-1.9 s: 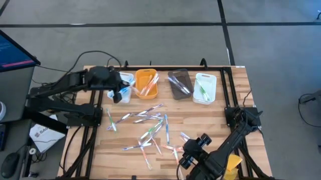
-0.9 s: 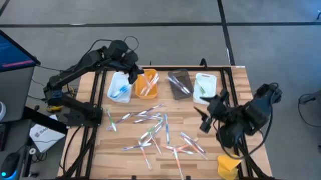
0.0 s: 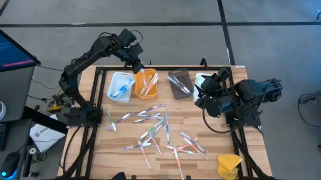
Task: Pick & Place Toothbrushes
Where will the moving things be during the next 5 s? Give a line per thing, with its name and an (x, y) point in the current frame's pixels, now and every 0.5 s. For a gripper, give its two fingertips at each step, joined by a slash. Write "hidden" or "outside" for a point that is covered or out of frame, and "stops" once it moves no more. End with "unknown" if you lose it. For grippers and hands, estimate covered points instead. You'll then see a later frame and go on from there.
robot's left gripper: (144, 68)/(144, 69) (143, 72)/(143, 73) (144, 74)/(144, 74) (146, 78)/(146, 79) (147, 81)/(147, 82) (148, 81)/(148, 82) (146, 77)/(147, 80) (141, 67)/(142, 72) (136, 84)/(137, 90) (140, 106)/(139, 112) (140, 114)/(138, 120)
robot's right gripper: (195, 84)/(202, 76) (197, 84)/(202, 76) (195, 90)/(201, 82) (195, 91)/(201, 83) (193, 93)/(198, 85) (193, 93)/(198, 85) (193, 93)/(198, 85) (193, 98)/(198, 89) (197, 116)/(201, 107) (200, 120)/(206, 114) (199, 121)/(203, 115)

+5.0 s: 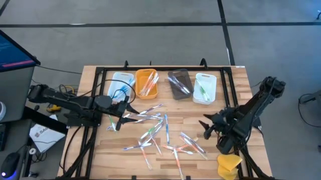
purple toothbrush: (193, 143) (193, 143) (193, 143) (193, 143) (193, 142) (193, 141) (193, 140) (192, 138) (189, 132) (188, 102) (180, 87)
orange toothbrush: (194, 147) (194, 147) (194, 147) (194, 147) (194, 147) (194, 147) (194, 144) (196, 141) stops
robot's left gripper: (140, 114)/(138, 120) (138, 118)/(136, 124) stops
robot's right gripper: (199, 121)/(203, 115) (191, 128)/(193, 121) (185, 135)/(186, 127) (184, 137)/(185, 129) (185, 139)/(186, 132) (184, 139)/(184, 132) (183, 135)/(184, 131) (183, 133)/(183, 132) (177, 130)/(177, 129) (179, 96)/(180, 96) (169, 82)/(170, 81)

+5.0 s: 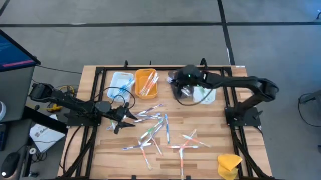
robot's left gripper: (138, 121)/(136, 126) (138, 121)/(136, 126) (138, 121)/(136, 126) (138, 121)/(136, 126) (138, 121)/(136, 126) (138, 121)/(136, 126) (136, 126)/(133, 131) (136, 127)/(131, 134) (134, 129)/(126, 140) (140, 139)/(132, 150) (145, 134)/(141, 145)
robot's right gripper: (169, 82)/(170, 81) (174, 77)/(175, 76) (175, 81)/(176, 80) (174, 83)/(177, 79) (175, 79)/(179, 73) (172, 90)/(174, 82) (174, 117)/(174, 108) (173, 133)/(172, 124) stops

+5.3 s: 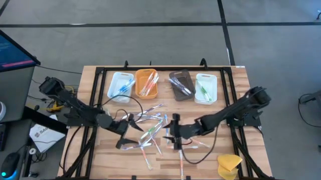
robot's right gripper: (162, 136)/(162, 128) (155, 129)/(154, 122) (158, 129)/(156, 122) (158, 127)/(156, 120) (158, 126)/(155, 119) (157, 124)/(155, 118) (159, 126)/(156, 120) (157, 125)/(153, 119) (156, 125)/(153, 119) (158, 127)/(153, 122) (158, 127)/(155, 123)

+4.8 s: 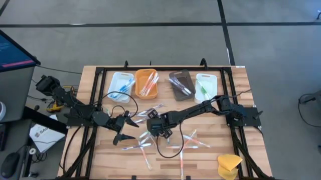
green toothbrush: (152, 129) (152, 129) (155, 122) (167, 111) (193, 94) (204, 80) (204, 82) (204, 87) stops
robot's left gripper: (139, 128)/(135, 138) (139, 128)/(135, 138) (138, 128)/(135, 138) (139, 127)/(135, 138) (139, 124)/(136, 135) (140, 120)/(138, 131) (140, 120)/(138, 131) (140, 120)/(137, 131) (140, 120)/(137, 131) (140, 120)/(137, 131) (140, 123)/(137, 133)
robot's right gripper: (158, 127)/(154, 122) (158, 125)/(158, 125) (160, 120)/(160, 120) (175, 112)/(175, 112) (200, 100)/(200, 100) (208, 87)/(208, 87) (204, 88)/(204, 88) (205, 94)/(206, 94) (204, 93)/(209, 91) (208, 90)/(212, 88) (192, 105)/(192, 101)

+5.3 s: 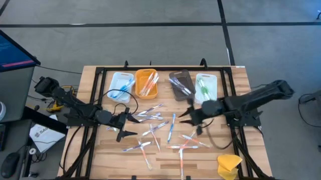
robot's right gripper: (179, 122)/(178, 118) (165, 121)/(163, 119) (173, 133)/(171, 131) (174, 128)/(172, 125) (172, 128)/(170, 126) (171, 129)/(169, 127) (173, 129)/(171, 127) (173, 130)/(173, 129) (175, 132)/(175, 132) (175, 129)/(174, 128) (163, 132)/(163, 131)

